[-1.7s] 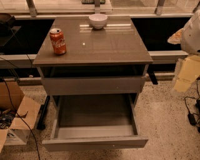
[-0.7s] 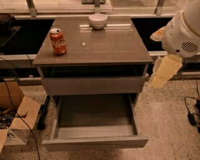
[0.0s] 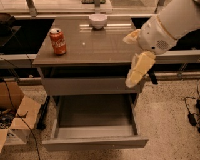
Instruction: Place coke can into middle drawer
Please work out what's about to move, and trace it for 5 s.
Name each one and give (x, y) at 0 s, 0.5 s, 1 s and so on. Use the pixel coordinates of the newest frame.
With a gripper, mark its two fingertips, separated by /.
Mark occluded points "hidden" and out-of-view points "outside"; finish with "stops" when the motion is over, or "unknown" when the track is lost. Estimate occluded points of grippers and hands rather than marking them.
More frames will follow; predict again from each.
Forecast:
robot gripper: (129, 84)/(124, 40) (121, 81)/(115, 41) (109, 79)/(105, 41) (96, 77)/(94, 41) (84, 73)/(84, 39) (76, 67)/(77, 34) (68, 60)/(69, 28) (61, 54)/(62, 23) (59, 51)/(60, 21) (58, 50)/(59, 21) (57, 51)/(57, 25)

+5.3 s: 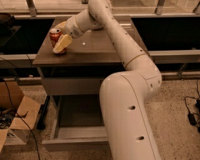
red coke can: (58, 42) (57, 42) (62, 42) (70, 45) (81, 55) (91, 64) (102, 86) (102, 90) (101, 94) (100, 100) (100, 106)
robot gripper: (55, 51)/(56, 27) (54, 47)/(57, 30) (59, 46)/(62, 30) (68, 50)/(70, 32) (78, 60)/(81, 41) (88, 71)/(92, 50) (100, 92)/(104, 72) (99, 96)/(102, 77) (98, 100)/(101, 82) (98, 105)/(101, 89) (97, 111)/(100, 96)

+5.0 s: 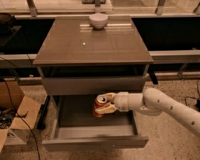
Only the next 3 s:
red coke can: (100, 106) (99, 107) (98, 108) (96, 111) (96, 113) (96, 114) (96, 115)
robot gripper: (97, 111)/(100, 96) (96, 112)/(99, 97) (95, 113)/(97, 99) (93, 116)/(96, 103) (93, 118)/(95, 105) (93, 118)/(95, 107) (93, 119)/(95, 108)

